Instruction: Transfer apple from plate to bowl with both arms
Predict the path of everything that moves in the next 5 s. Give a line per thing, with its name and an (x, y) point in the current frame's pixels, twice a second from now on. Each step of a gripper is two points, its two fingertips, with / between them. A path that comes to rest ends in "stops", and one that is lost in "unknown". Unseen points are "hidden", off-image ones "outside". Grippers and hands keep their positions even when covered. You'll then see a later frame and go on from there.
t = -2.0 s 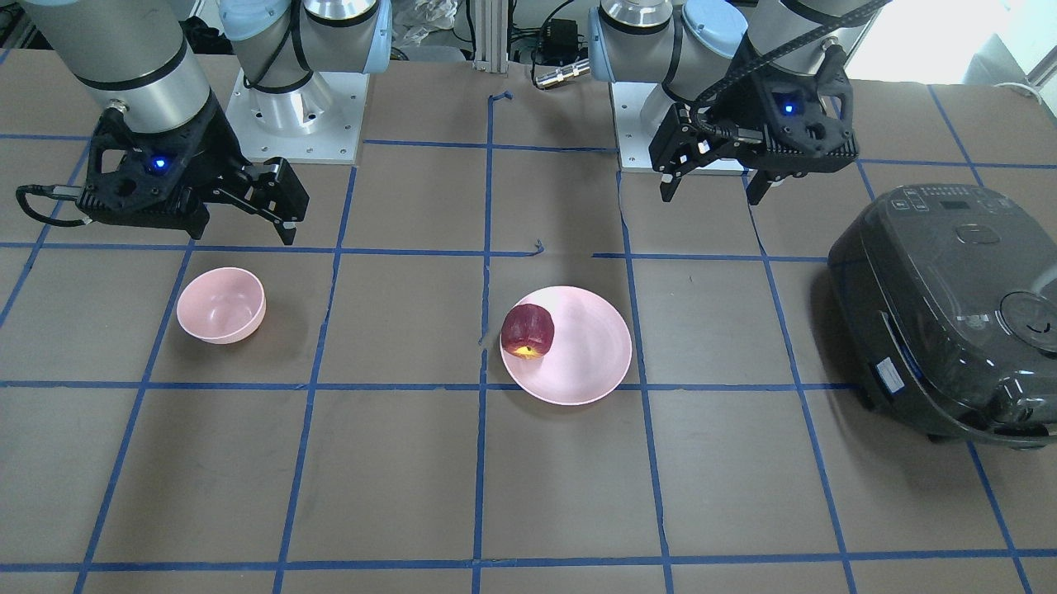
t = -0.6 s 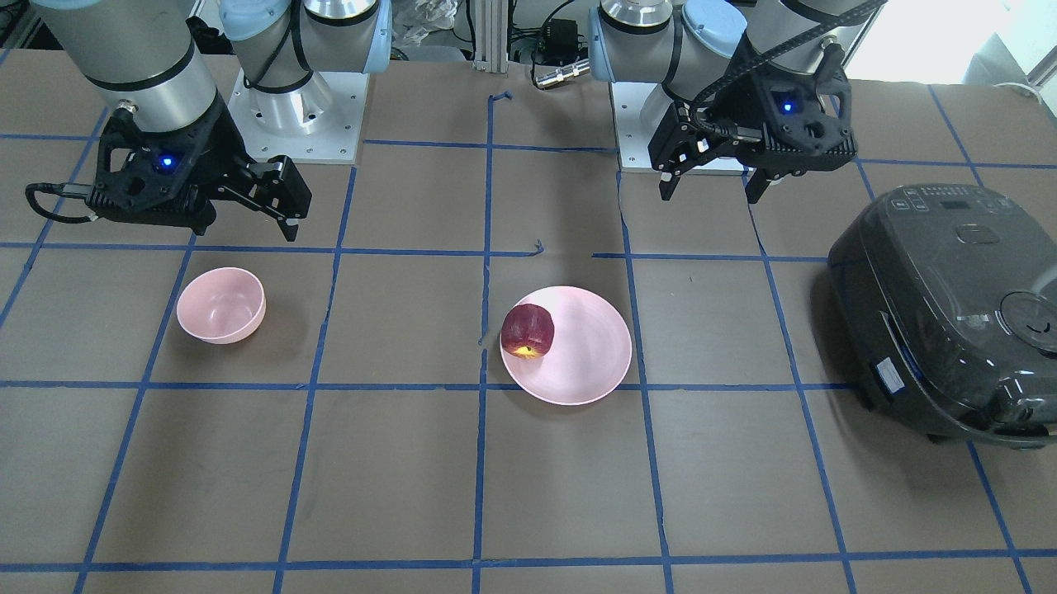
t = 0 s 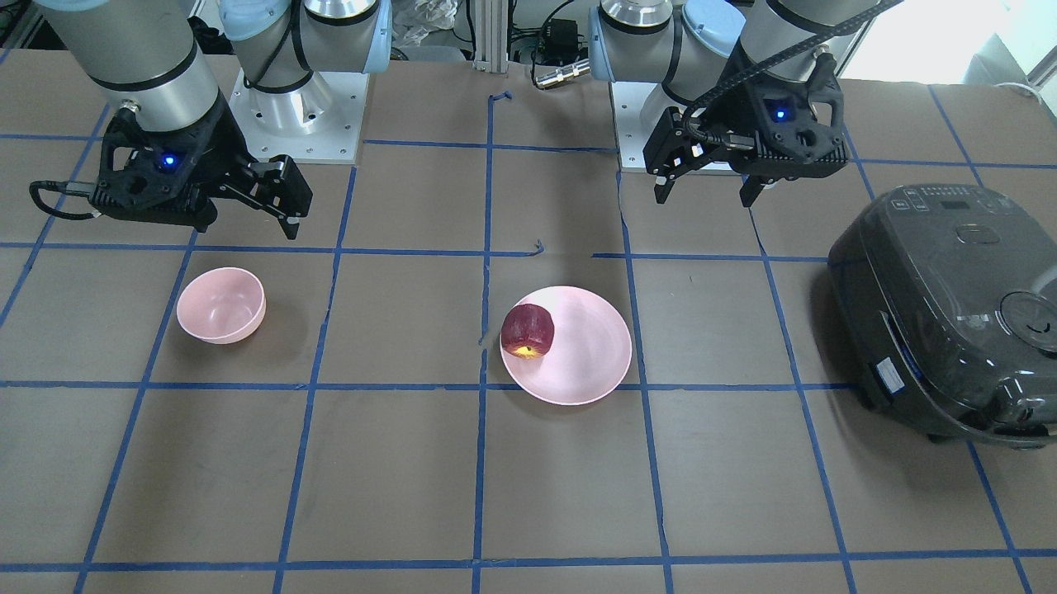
red apple: (527, 330) (527, 330) (527, 330) (527, 330) (525, 333) (521, 340) (517, 346) (509, 349) (497, 348) (471, 328) (445, 309)
small pink bowl: (221, 305) (221, 305) (221, 305) (221, 305) (221, 305) (221, 305) (222, 305) (224, 306) (237, 306) (296, 304) (355, 301)
robot's left gripper: (739, 201)/(662, 198) (719, 222)/(643, 221) (628, 297)/(561, 299) (570, 328)/(509, 333) (553, 337)/(497, 340) (549, 340)/(499, 343) (543, 348)/(489, 357) (536, 350)/(481, 366) (521, 339)/(469, 360) (476, 304)/(431, 334) (454, 284)/(411, 316)
robot's right gripper: (292, 232)/(210, 226) (292, 231)/(211, 224) (290, 232)/(210, 225) (282, 240)/(202, 233) (200, 272)/(124, 255) (193, 300)/(125, 286) (209, 305)/(150, 292) (225, 303)/(176, 291) (210, 301)/(200, 299) (233, 307)/(231, 306) (334, 298)/(331, 298)

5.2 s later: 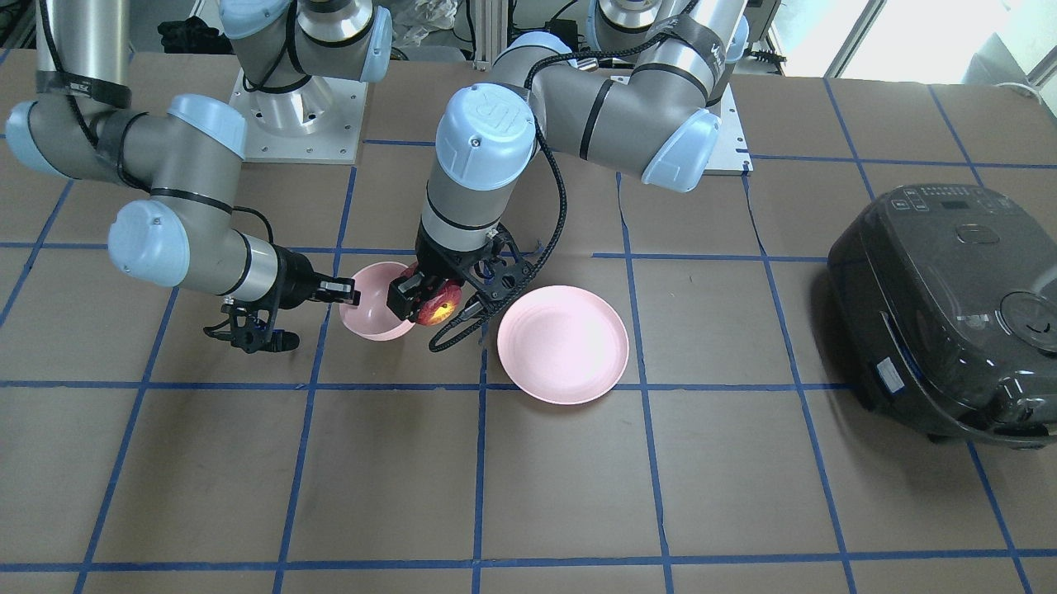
red apple: (434, 300) (432, 303) (428, 305) (419, 306) (411, 308) (409, 311) stops
small pink bowl: (380, 300) (397, 306) (409, 310) stops
robot's left gripper: (454, 285)/(412, 316) (452, 289)/(410, 321) (450, 288)/(409, 320) (440, 291)/(402, 323) (429, 289)/(391, 320) (427, 300)/(390, 330) (435, 301)/(386, 334) (490, 272)/(428, 295) (590, 188)/(516, 196) (692, 201)/(613, 198) (732, 207)/(652, 205)
robot's right gripper: (358, 297)/(356, 297) (386, 300)/(382, 299) (366, 310)/(331, 305) (301, 307)/(245, 292) (250, 300)/(188, 284) (229, 279)/(161, 265) (230, 249)/(157, 238) (250, 238)/(169, 229) (254, 232)/(171, 224) (251, 223)/(168, 215) (251, 222)/(167, 214)

